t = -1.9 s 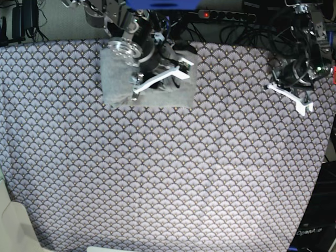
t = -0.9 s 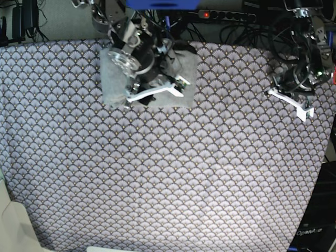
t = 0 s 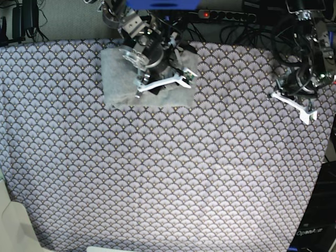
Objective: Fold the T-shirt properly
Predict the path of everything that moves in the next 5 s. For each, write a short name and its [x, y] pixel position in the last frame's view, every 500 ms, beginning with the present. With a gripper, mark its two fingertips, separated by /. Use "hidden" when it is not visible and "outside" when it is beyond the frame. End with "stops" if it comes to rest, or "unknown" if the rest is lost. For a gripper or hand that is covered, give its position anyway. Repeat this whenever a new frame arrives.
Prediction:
grey T-shirt: [149, 78] [149, 79] [149, 80] [153, 81] [159, 82] [160, 83] [159, 82] stops
robot's left gripper: [276, 97]/[275, 97] [275, 97]/[275, 97] [275, 97]/[275, 97] [275, 97]/[275, 97] [276, 97]/[276, 97] [277, 97]/[277, 97] [277, 97]/[277, 97] [277, 97]/[277, 97] [256, 117]/[256, 117] [181, 122]/[181, 122] [176, 89]/[176, 89]
robot's right gripper: [173, 68]/[162, 85] [169, 79]/[164, 88] [168, 89]/[167, 91] [186, 98]/[185, 99] [196, 106]/[196, 108] [198, 108]/[197, 110] [202, 101]/[198, 110] [182, 113]/[177, 130] [128, 108]/[128, 109] [104, 105]/[103, 106] [101, 90]/[101, 91]

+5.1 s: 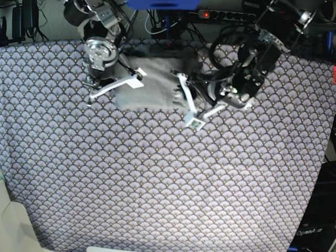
robot's left gripper: [183, 88]/[183, 88] [181, 89]/[181, 89] [184, 90]/[184, 90] [184, 90]/[184, 90] [184, 90]/[184, 90] [184, 90]/[184, 90] [185, 90]/[184, 90] [185, 90]/[185, 90] [185, 90]/[185, 90] [206, 116]/[205, 116] [214, 91]/[214, 91]
robot's right gripper: [102, 90]/[102, 91] [119, 76]/[118, 77] [109, 72]/[109, 73] [132, 84]/[131, 85] [143, 96]/[142, 96] [150, 85]/[150, 86] [136, 86]/[135, 87] [137, 74]/[137, 75] [135, 73]/[134, 73] [124, 77]/[123, 78] [106, 77]/[106, 78]

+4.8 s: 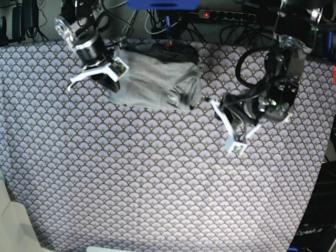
grey T-shirt: [155, 78] [155, 78] [153, 79] [145, 84] [143, 88] [142, 89] stops
robot's left gripper: [216, 111]/[216, 111] [209, 83]/[209, 83] [199, 84]/[199, 83] [163, 124]/[163, 124] [189, 128]/[189, 128] [198, 92]/[198, 92] [191, 95]/[191, 95] [171, 112]/[171, 112] [171, 129]/[171, 129] [181, 132]/[181, 132] [183, 122]/[182, 122]
robot's right gripper: [117, 87]/[116, 87] [104, 72]/[103, 72] [109, 62]/[109, 62] [146, 42]/[145, 42] [140, 48]/[140, 48] [109, 50]/[108, 51] [92, 79]/[91, 80] [108, 72]/[107, 73] [110, 60]/[110, 60] [108, 54]/[107, 54] [88, 73]/[87, 73]

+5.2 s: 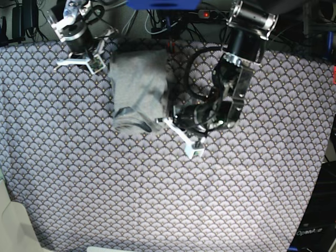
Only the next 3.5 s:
robot's left gripper: [169, 122]/[169, 122] [176, 129]/[176, 129] [253, 130]/[253, 130] [250, 48]/[250, 48] [234, 4]/[234, 4] outside [225, 6]/[225, 6] [222, 28]/[222, 28]
robot's right gripper: [103, 71]/[102, 71] [115, 56]/[114, 56] [64, 49]/[63, 49] [29, 28]/[28, 28] outside outside outside [108, 6]/[108, 6]

